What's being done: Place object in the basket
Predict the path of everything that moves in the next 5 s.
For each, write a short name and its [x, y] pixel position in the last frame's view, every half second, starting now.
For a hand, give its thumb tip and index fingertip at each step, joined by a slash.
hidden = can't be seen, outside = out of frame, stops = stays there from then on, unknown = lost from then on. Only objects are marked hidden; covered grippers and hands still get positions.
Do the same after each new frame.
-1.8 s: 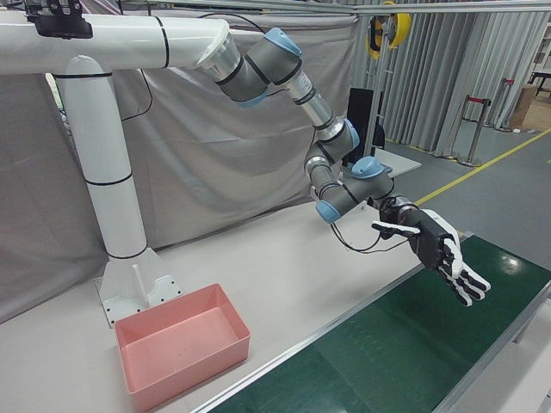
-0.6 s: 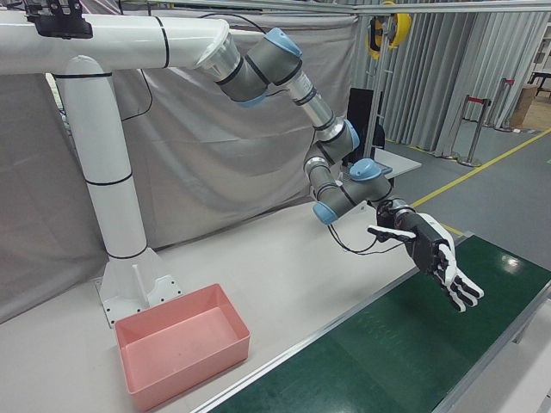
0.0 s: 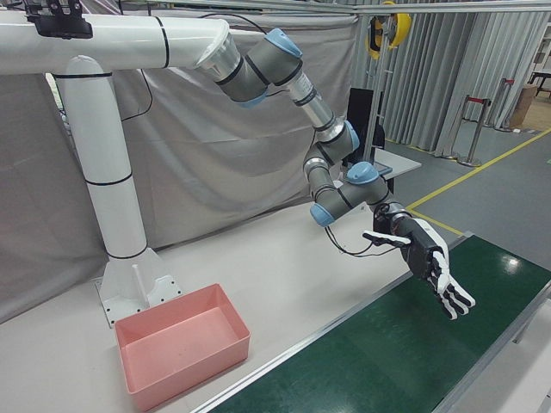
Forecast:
five-fingered robot hand: [363, 234]/[474, 304] [362, 236]/[471, 306] [361, 238]/[469, 309] [360, 239]/[467, 312] [360, 240]/[467, 312] [361, 242]/[468, 314] [364, 246]/[470, 318] [367, 251]/[473, 322] [370, 253]/[476, 324] [373, 254]/[479, 326] [377, 255]/[482, 328]

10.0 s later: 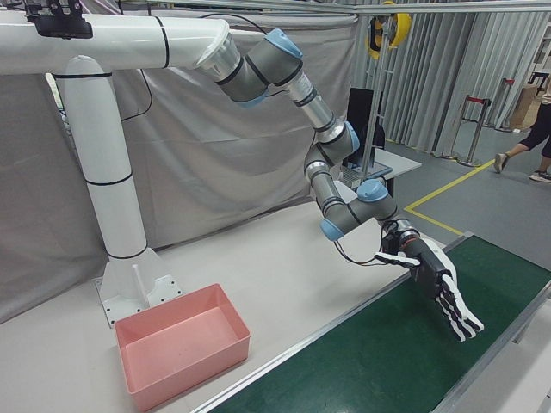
plastic drink bottle with yellow cap: hidden hidden [233, 410] [242, 409] [256, 406] [270, 403] [283, 399] [295, 395] [305, 390] [316, 386] [326, 382]
five-fingered robot hand: [375, 256]/[482, 328] [375, 256]/[483, 328] [375, 256]/[483, 328] [374, 256]/[483, 329] [373, 258]/[482, 332] [372, 259]/[481, 334] [362, 267]/[473, 350] [345, 279]/[457, 373] [330, 290]/[440, 390] [321, 305]/[424, 401] [312, 320]/[410, 411]

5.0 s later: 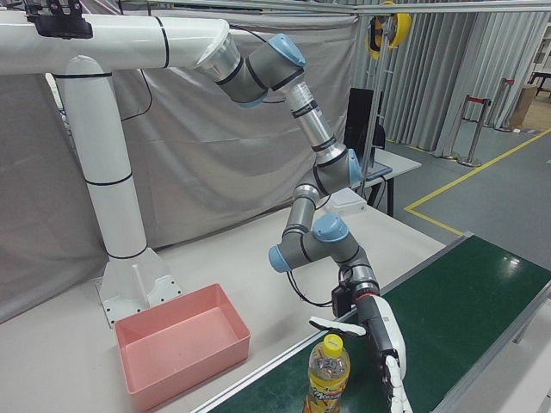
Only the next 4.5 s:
plastic drink bottle with yellow cap: [327, 381] [332, 376] [338, 370] [343, 365] [314, 322] [283, 291] [256, 290] [228, 289] [213, 287] [209, 285]
five-fingered robot hand: [311, 321]/[408, 411] [313, 335]/[386, 402] [315, 349]/[363, 391] [317, 362]/[341, 381] [288, 322]/[306, 337] [260, 289]/[272, 306] [238, 281]/[245, 305] [217, 273]/[217, 304] [203, 263]/[199, 310] [196, 251]/[192, 323]

